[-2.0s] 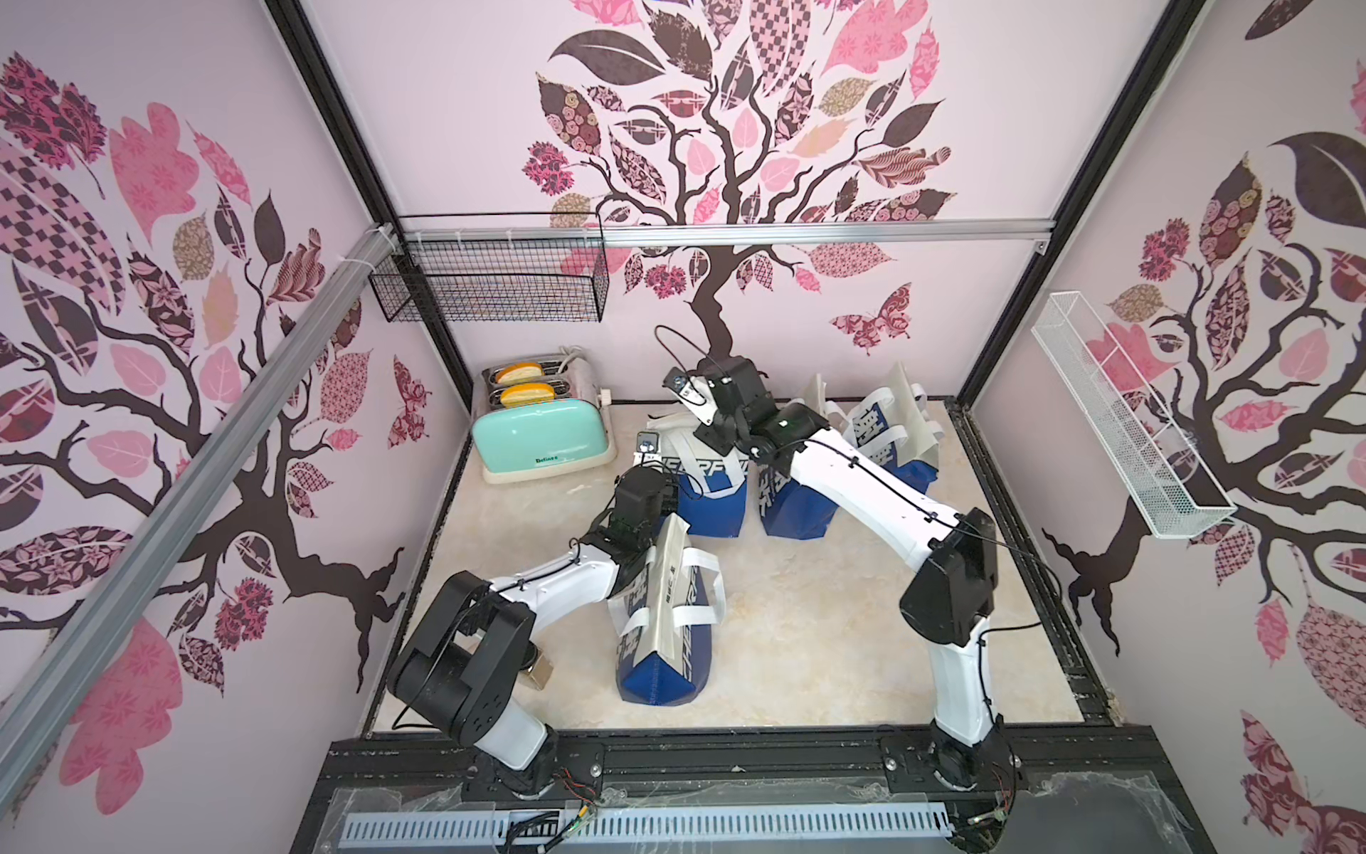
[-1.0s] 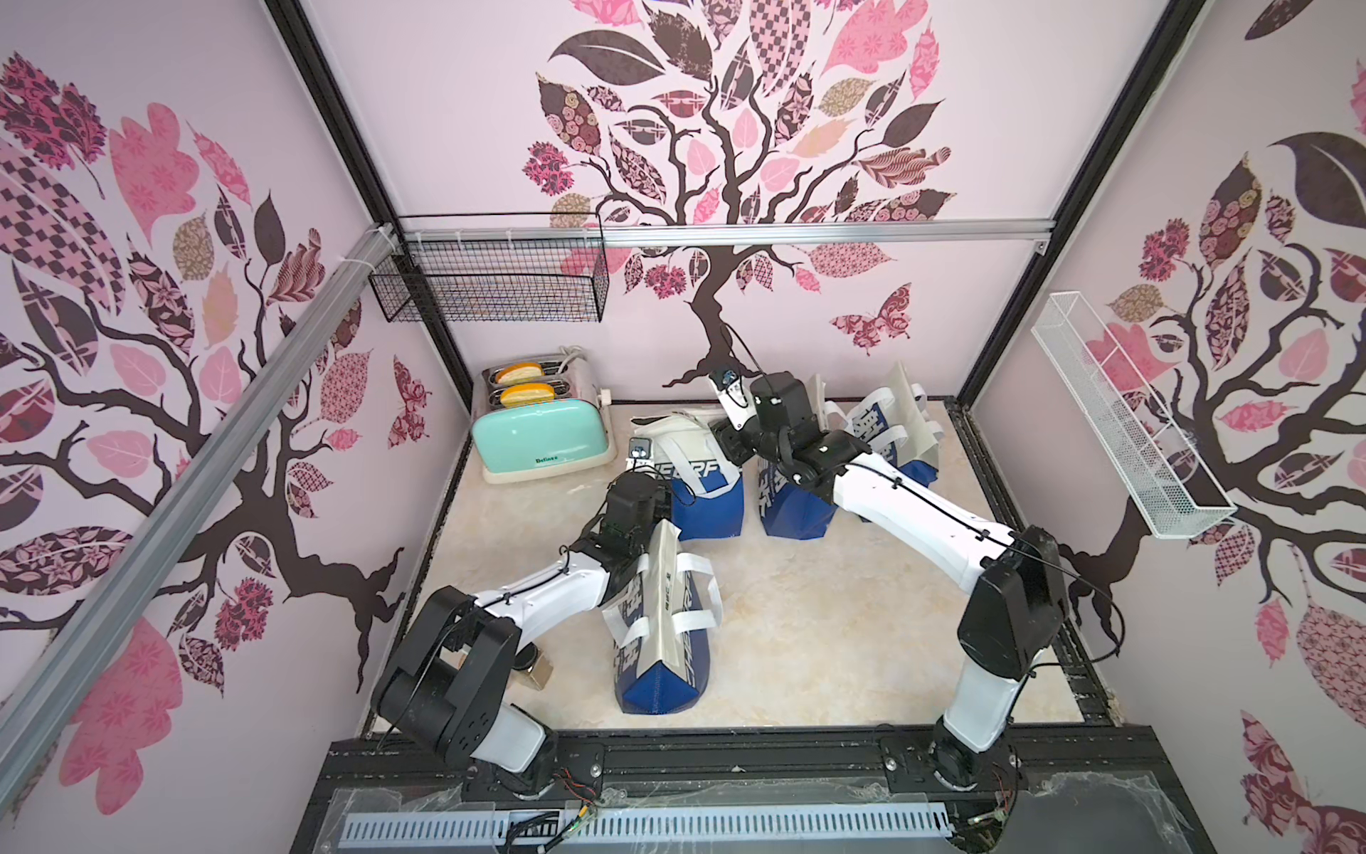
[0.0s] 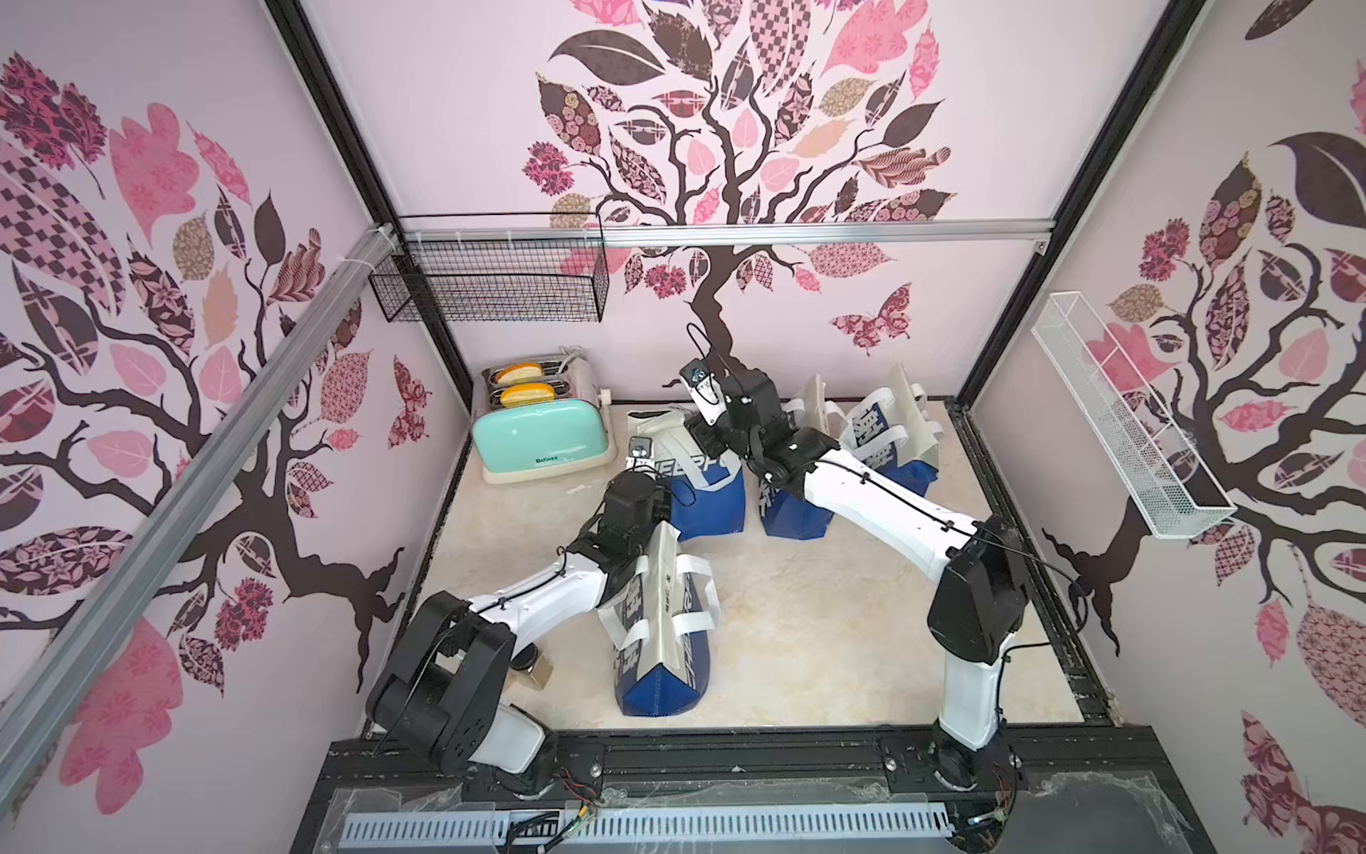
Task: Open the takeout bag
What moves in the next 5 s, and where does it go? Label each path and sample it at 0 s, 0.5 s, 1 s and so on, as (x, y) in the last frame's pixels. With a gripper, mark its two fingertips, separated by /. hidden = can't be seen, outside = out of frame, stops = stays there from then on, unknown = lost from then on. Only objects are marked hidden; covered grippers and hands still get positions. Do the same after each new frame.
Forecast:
robot's left gripper: (650, 470)/(651, 470) (650, 470)/(651, 470) (650, 471)/(651, 471) (650, 470)/(651, 471) (651, 467)/(652, 468) (650, 448)/(651, 448) (650, 438)/(651, 438) (653, 443)/(654, 443) (645, 453)/(645, 453) stops
robot's right gripper: (686, 417)/(710, 393) (682, 423)/(705, 398) (684, 419)/(707, 395) (686, 411)/(701, 394) (696, 398)/(697, 398) (702, 381)/(702, 381) (710, 366)/(710, 365) (720, 383)/(722, 379) (716, 420)/(737, 400) (707, 403)/(731, 383) (699, 409)/(722, 387)

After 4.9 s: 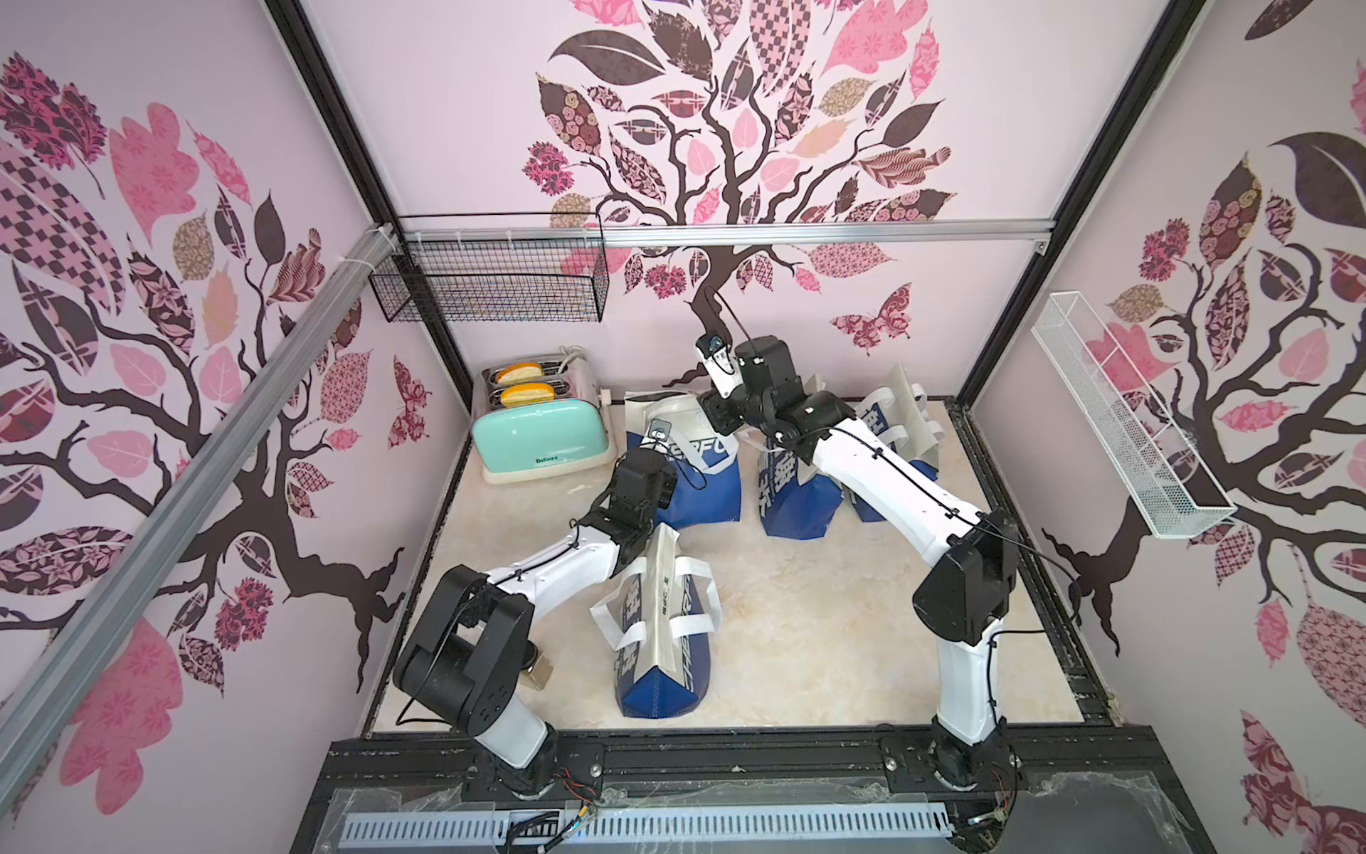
blue and white takeout bag: (685, 459) (685, 459) (685, 459) (686, 458) (687, 454) (686, 448) (673, 447) (678, 434) (681, 431) (685, 434) (696, 446)
robot's left gripper: (648, 455)/(649, 455) (651, 455)/(651, 456) (651, 455)/(652, 455) (652, 455)/(653, 456) (652, 452)/(652, 452) (645, 438)/(646, 438) (632, 438)/(633, 438) (626, 440)/(633, 441) (605, 459)/(637, 462) (600, 443)/(633, 446) (582, 436)/(617, 438)
robot's right gripper: (700, 399)/(723, 379) (695, 407)/(719, 384) (692, 401)/(713, 379) (694, 395)/(712, 376) (707, 386)/(707, 386) (713, 375)/(713, 375) (718, 362)/(718, 362) (715, 366)/(715, 366) (706, 373)/(706, 372) (707, 369)/(707, 369) (704, 361)/(704, 361)

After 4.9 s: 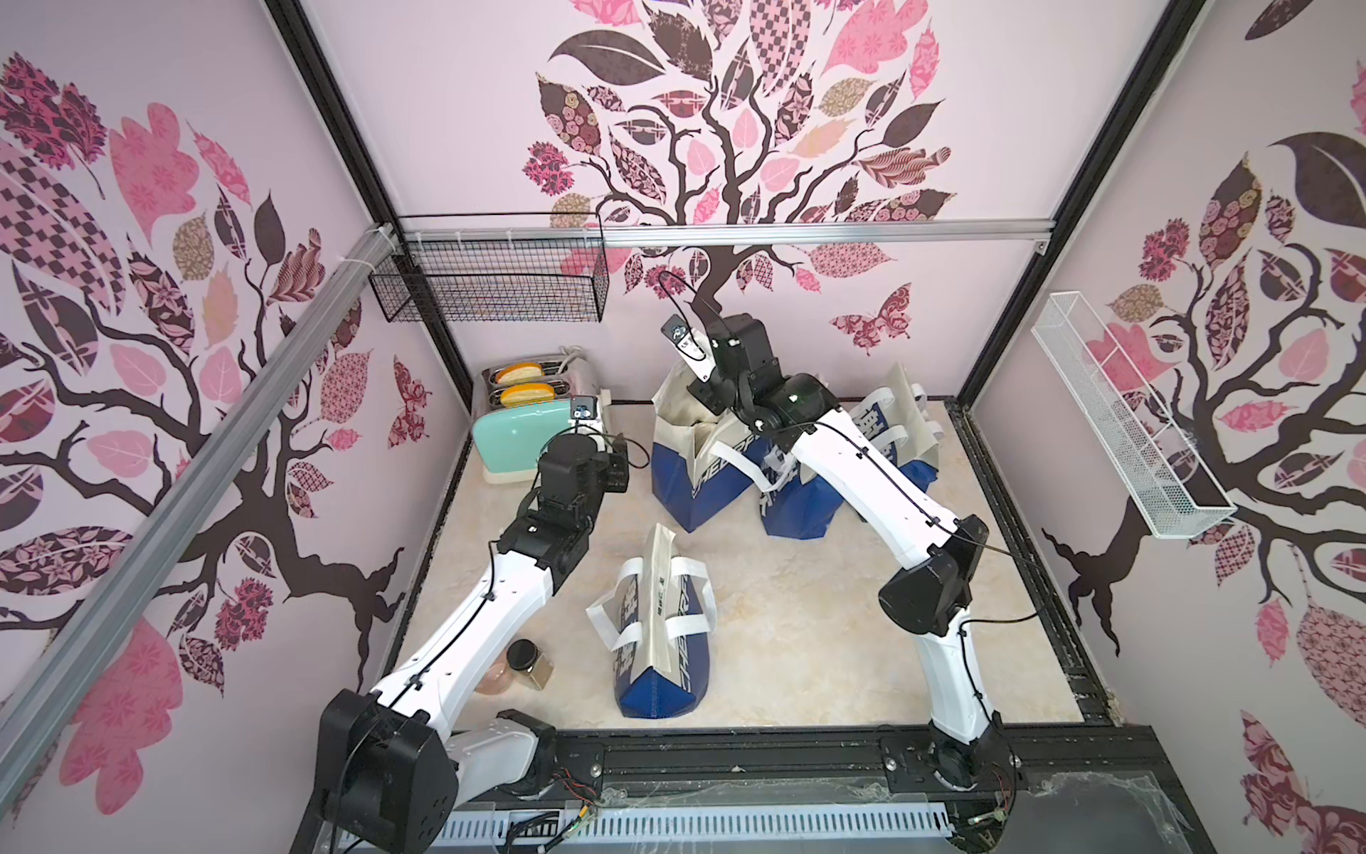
blue and white takeout bag: (664, 626) (664, 626) (664, 626) (664, 626) (664, 626) (662, 627) (654, 623) (667, 581) (680, 549) (683, 543) (685, 538)
robot's left gripper: (587, 434)/(620, 436) (564, 466)/(605, 466) (563, 547)/(618, 543) (582, 609)/(633, 604) (575, 632)/(624, 631) (628, 569)/(675, 577) (631, 557)/(646, 560) (661, 523)/(663, 524) (681, 462)/(715, 479) (615, 471)/(667, 491) (657, 594)/(689, 614)
robot's right gripper: (707, 357)/(707, 356) (688, 382)/(688, 381) (682, 379)/(707, 347) (691, 348)/(731, 312) (727, 403)/(771, 372) (770, 450)/(815, 424) (793, 469)/(838, 443) (798, 482)/(843, 456) (822, 486)/(870, 459) (816, 501)/(860, 471) (776, 498)/(810, 460)

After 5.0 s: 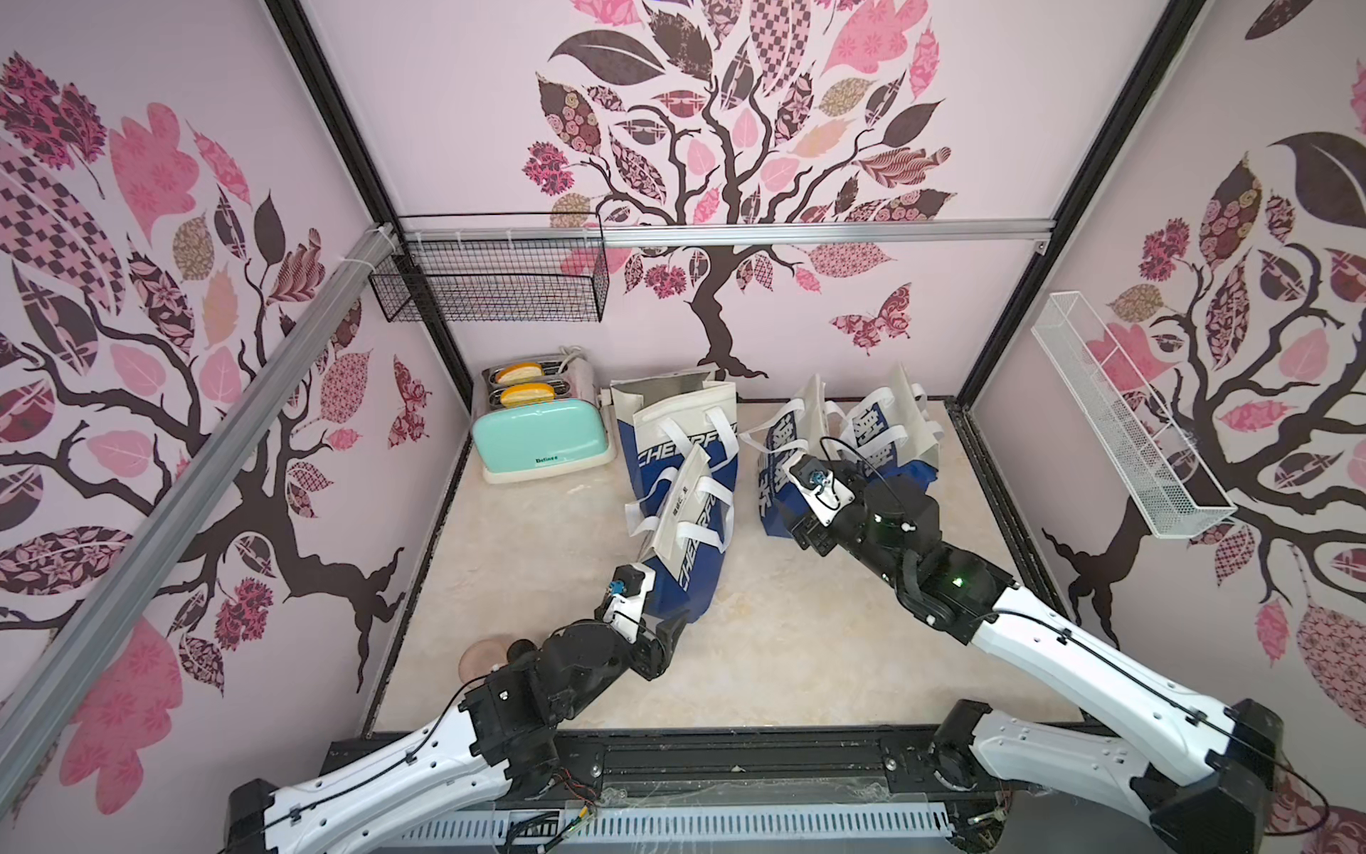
blue and white takeout bag: (685, 538) (685, 536) (692, 532) (718, 530) (720, 532) (726, 535) (720, 534) (711, 532) stops
robot's left gripper: (657, 594)/(689, 614) (660, 583)/(695, 598) (683, 558)/(698, 563) (703, 547)/(704, 547) stops
robot's right gripper: (776, 498)/(810, 460) (754, 496)/(783, 454) (721, 521)/(741, 480) (701, 548)/(717, 509) (688, 550)/(700, 519) (681, 534)/(686, 524) (681, 523)/(682, 522) (709, 489)/(710, 488) (697, 542)/(712, 513) (682, 547)/(697, 517) (680, 538)/(692, 515)

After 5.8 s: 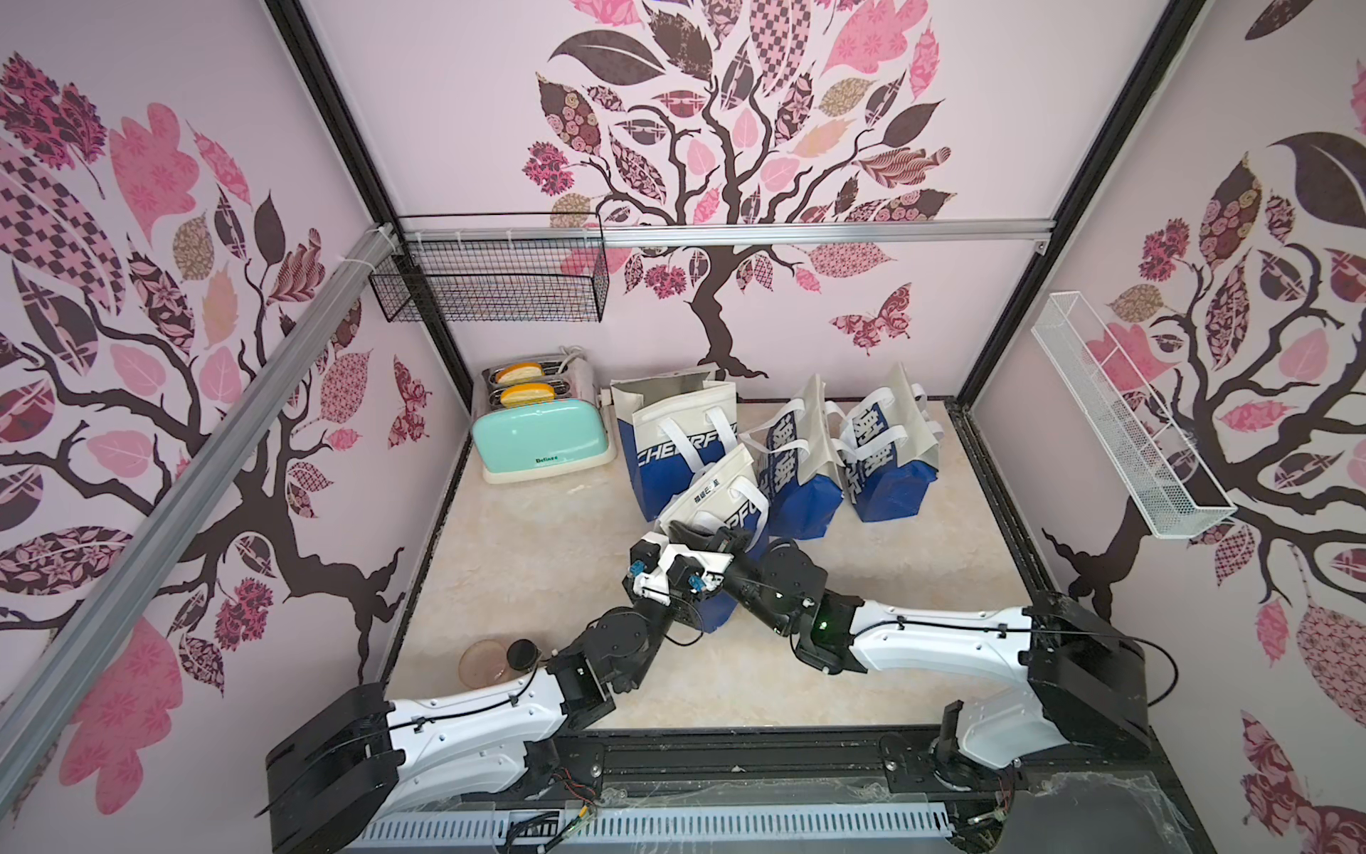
blue and white takeout bag: (711, 534) (709, 536) (698, 535) (690, 534) (689, 535) (690, 536) (689, 535) (683, 534) (681, 534) (684, 530) (683, 521)
robot's left gripper: (692, 548)/(693, 549) (683, 550)/(684, 550) (669, 542)/(670, 542) (660, 548)/(661, 548) (659, 548)/(660, 548) (661, 548)/(662, 549) (661, 548)/(662, 548) (657, 547)/(658, 547) (651, 547)/(652, 547) (651, 542)/(652, 541) (648, 527)/(649, 526)
robot's right gripper: (673, 523)/(673, 522) (680, 510)/(680, 510) (673, 481)/(673, 481) (678, 492)/(681, 485) (676, 543)/(689, 511) (660, 538)/(674, 504) (654, 531)/(666, 502) (650, 509)/(658, 496) (648, 503)/(651, 498) (663, 490)/(663, 490) (667, 465)/(667, 465)

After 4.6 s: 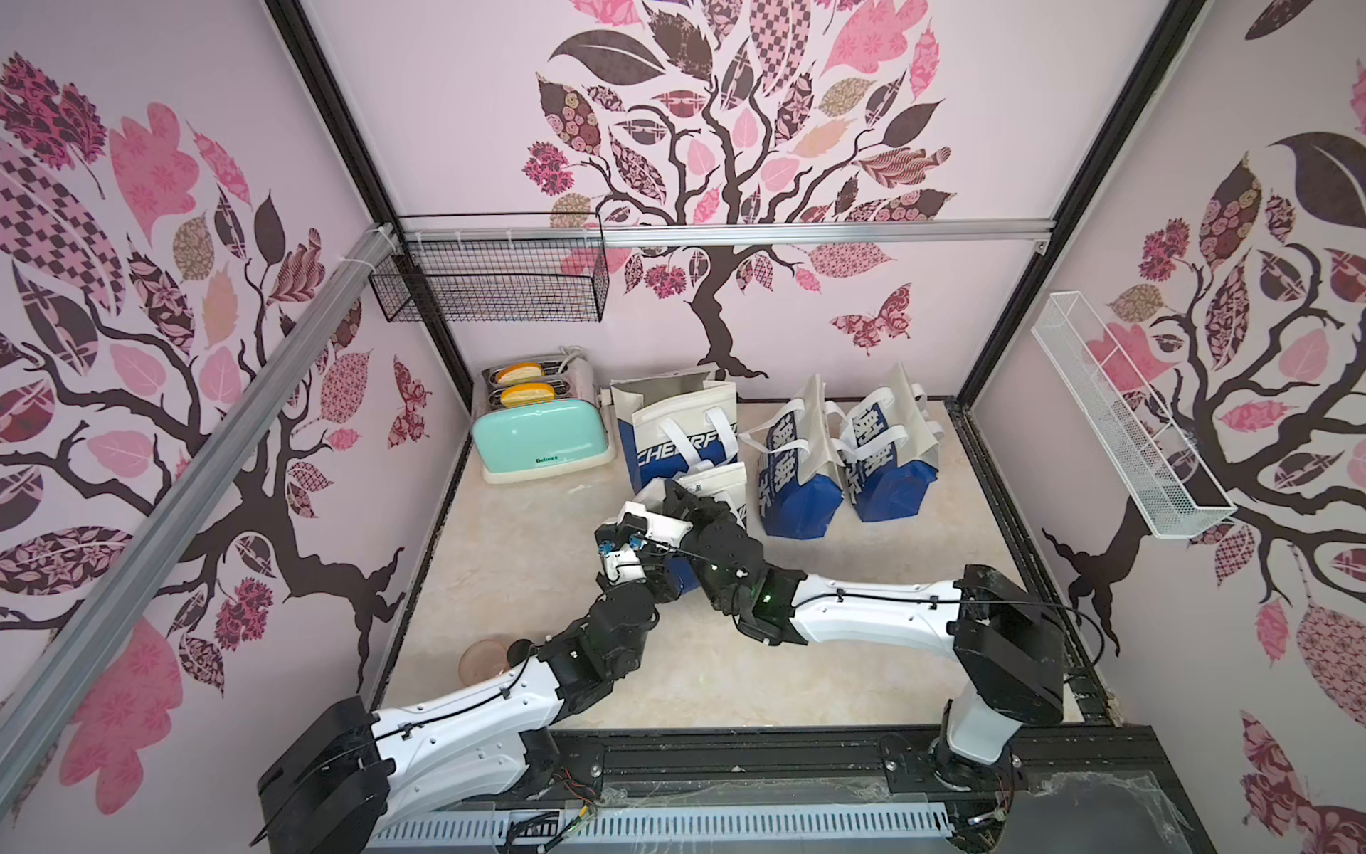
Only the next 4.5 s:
blue and white takeout bag: (677, 438) (668, 416) (662, 413) stops
robot's right gripper: (666, 483)/(667, 483) (666, 462)/(666, 462) (669, 489)/(669, 487) (675, 514)/(681, 496) (666, 496)/(673, 481) (671, 486)/(675, 478) (666, 485)/(668, 480) (672, 481)/(672, 481) (696, 478)/(696, 478) (672, 451)/(672, 451)

